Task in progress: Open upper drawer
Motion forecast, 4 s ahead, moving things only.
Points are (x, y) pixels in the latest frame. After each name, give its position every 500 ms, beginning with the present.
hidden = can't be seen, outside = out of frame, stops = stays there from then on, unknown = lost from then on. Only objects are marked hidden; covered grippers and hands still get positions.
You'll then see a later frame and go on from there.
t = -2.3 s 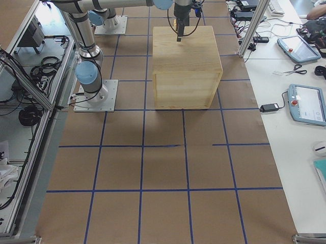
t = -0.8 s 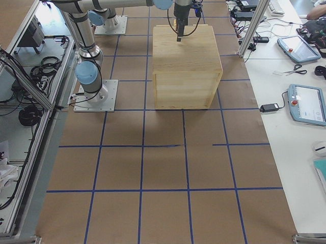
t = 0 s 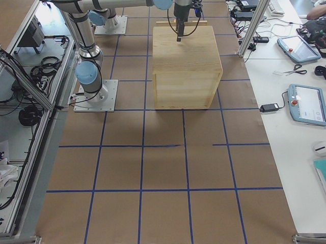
wooden upper drawer: (183, 45) (183, 41) (183, 37) (182, 33) stops

